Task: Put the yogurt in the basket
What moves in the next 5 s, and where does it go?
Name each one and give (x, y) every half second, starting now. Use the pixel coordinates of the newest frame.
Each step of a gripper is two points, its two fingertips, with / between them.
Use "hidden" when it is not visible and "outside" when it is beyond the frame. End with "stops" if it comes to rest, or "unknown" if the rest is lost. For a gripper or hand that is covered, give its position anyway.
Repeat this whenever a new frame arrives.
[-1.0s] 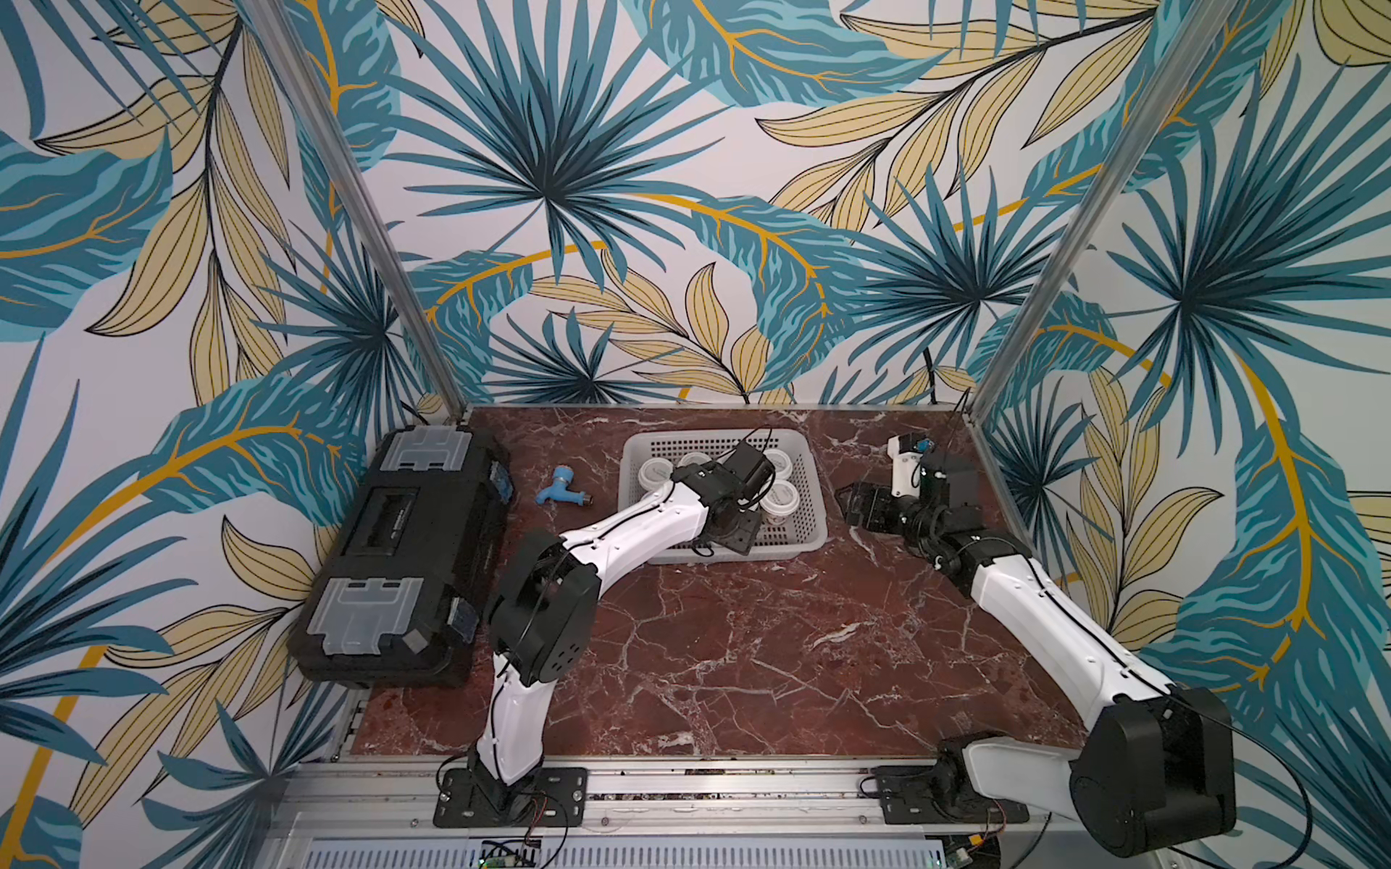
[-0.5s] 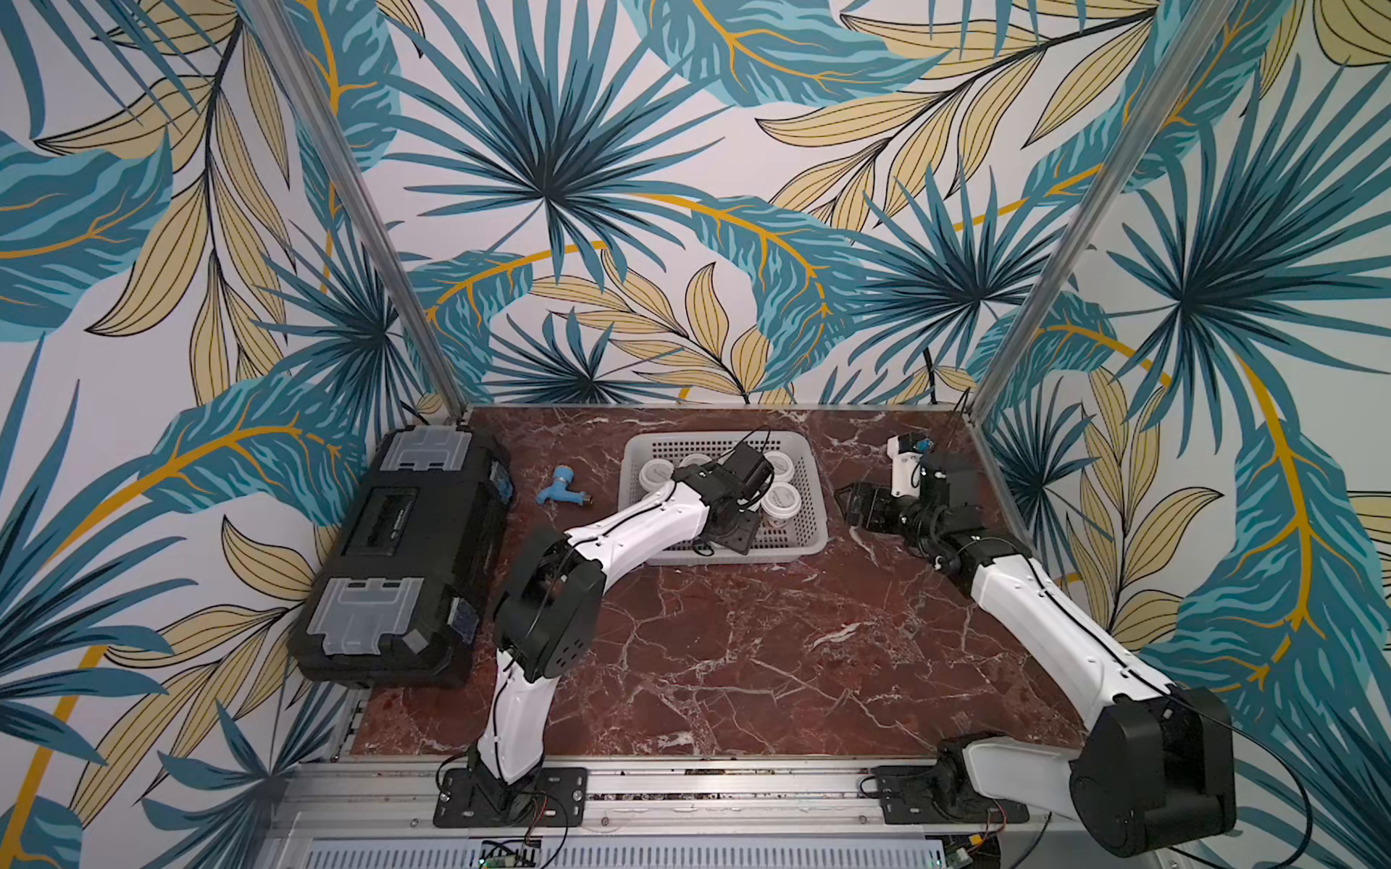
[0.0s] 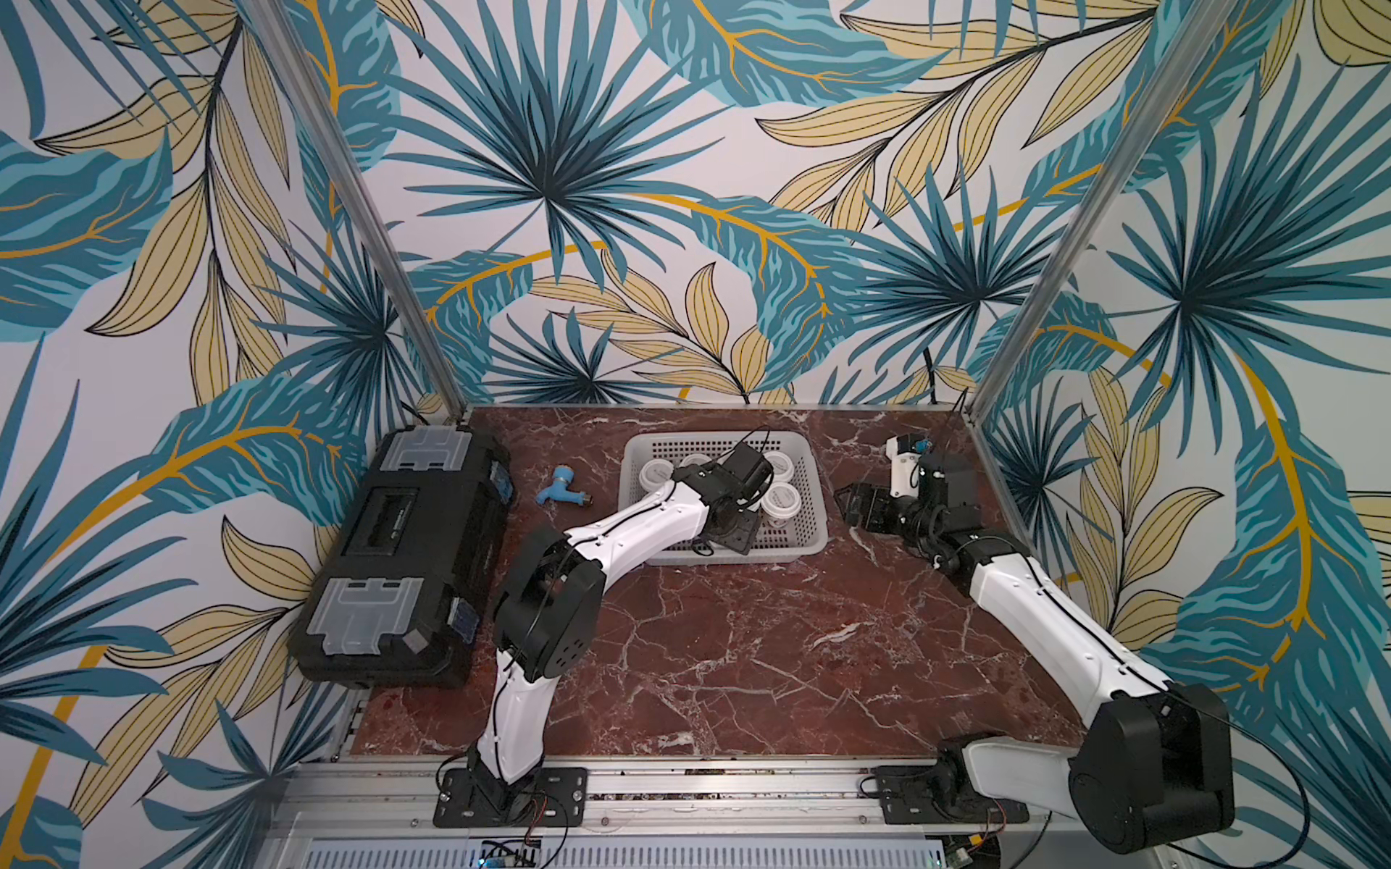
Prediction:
robot's left gripper: (710, 524)/(745, 539) (722, 512)/(759, 528) (681, 480)/(727, 492) (624, 507)/(673, 510) (600, 505)/(647, 500) (602, 506)/(649, 501) (602, 506)/(649, 501) (602, 506)/(650, 501) (601, 506)/(649, 501) (603, 508)/(651, 503) (605, 514)/(658, 511)
robot's right gripper: (835, 491)/(876, 496) (834, 491)/(876, 496) (820, 488)/(856, 490) (750, 508)/(784, 503) (737, 516)/(768, 512) (726, 523)/(757, 517) (723, 533)/(753, 526) (714, 542)/(745, 535) (714, 543)/(745, 535) (727, 528)/(761, 517) (754, 512)/(803, 498)

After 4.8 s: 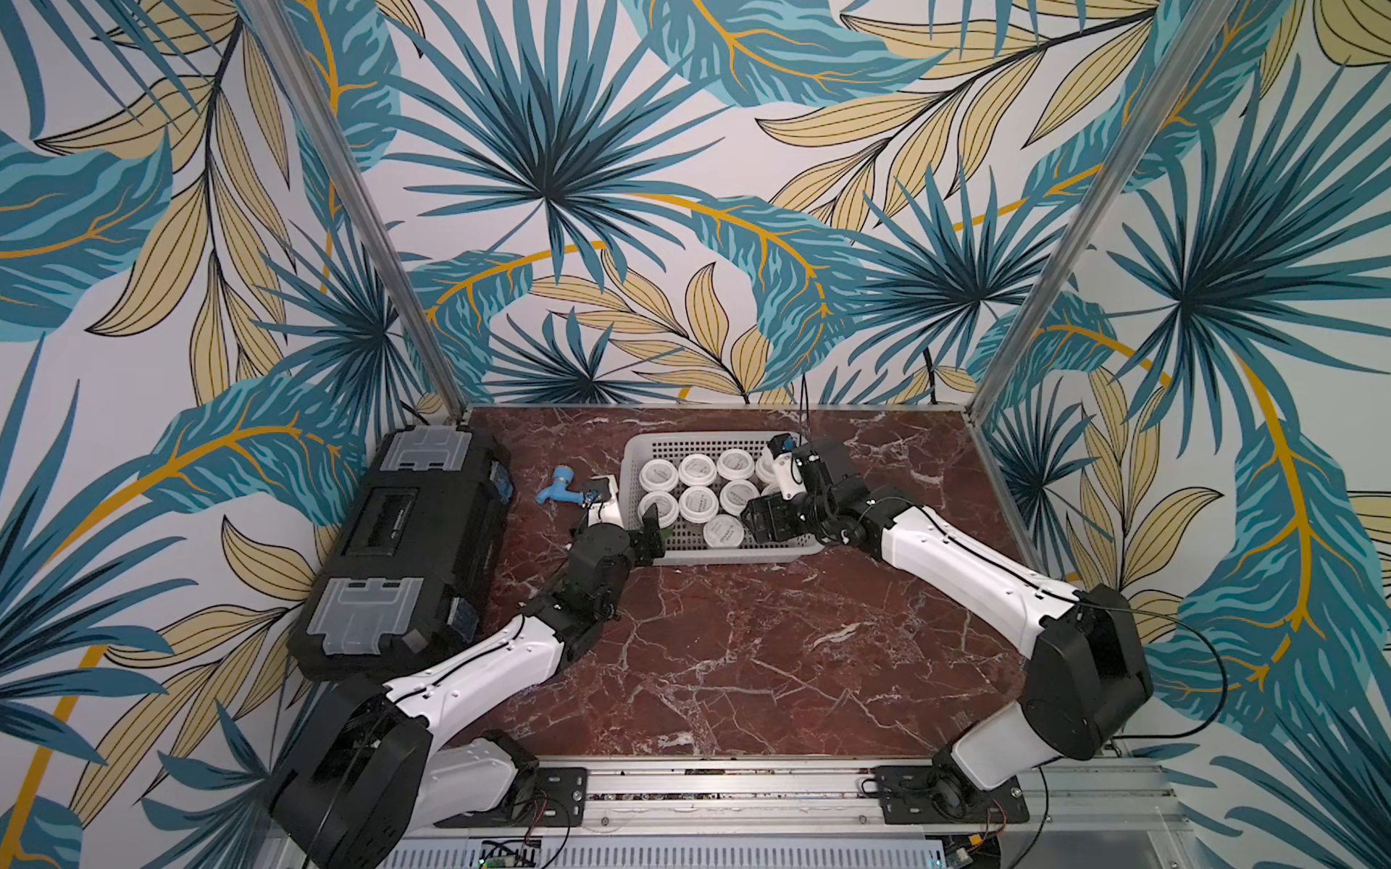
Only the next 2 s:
robot's left gripper: (605, 511)/(654, 507) (603, 510)/(659, 507) (596, 510)/(652, 510) (582, 511)/(639, 512) (526, 520)/(583, 523)
robot's right gripper: (742, 518)/(781, 506) (766, 503)/(817, 491) (810, 512)/(867, 502) (839, 529)/(895, 523) (882, 529)/(937, 531)

